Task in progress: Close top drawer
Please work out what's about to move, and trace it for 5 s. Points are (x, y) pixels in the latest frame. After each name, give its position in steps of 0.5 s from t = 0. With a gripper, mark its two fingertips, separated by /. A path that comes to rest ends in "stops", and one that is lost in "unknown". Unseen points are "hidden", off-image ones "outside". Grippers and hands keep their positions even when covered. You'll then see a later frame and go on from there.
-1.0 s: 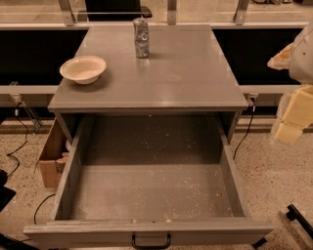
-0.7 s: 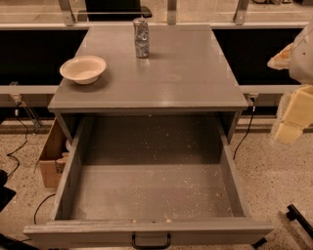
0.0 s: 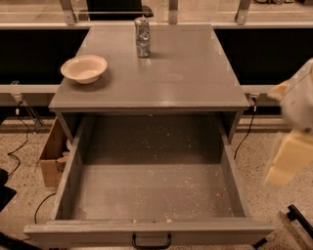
grey drawer with black handle: (151, 179) (151, 179) (151, 179) (151, 179) (151, 179) (151, 179) (151, 177) (151, 168) (151, 152) (151, 152) (152, 145)
robot gripper with yellow fingers: (268, 95)/(269, 186) (256, 153)/(247, 202) (242, 211)/(238, 229) (233, 248)/(235, 248) outside outside (230, 248)/(231, 248) (220, 236)/(221, 243) (210, 226)/(210, 231) (206, 214)/(206, 221) (203, 204)/(202, 208)

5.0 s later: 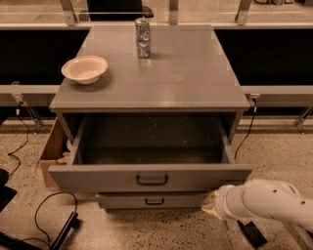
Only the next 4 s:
grey drawer with black handle: (152, 145) (151, 140) (151, 134) (151, 131) (151, 125) stops
robot gripper with yellow fingers: (203, 204)/(202, 208) (201, 187)/(201, 192) (202, 183)/(201, 187) (201, 168)/(200, 173) (202, 155)/(202, 160) (202, 164)/(202, 169) (202, 174)/(202, 179) (210, 172)/(210, 177) (233, 148)/(234, 154)

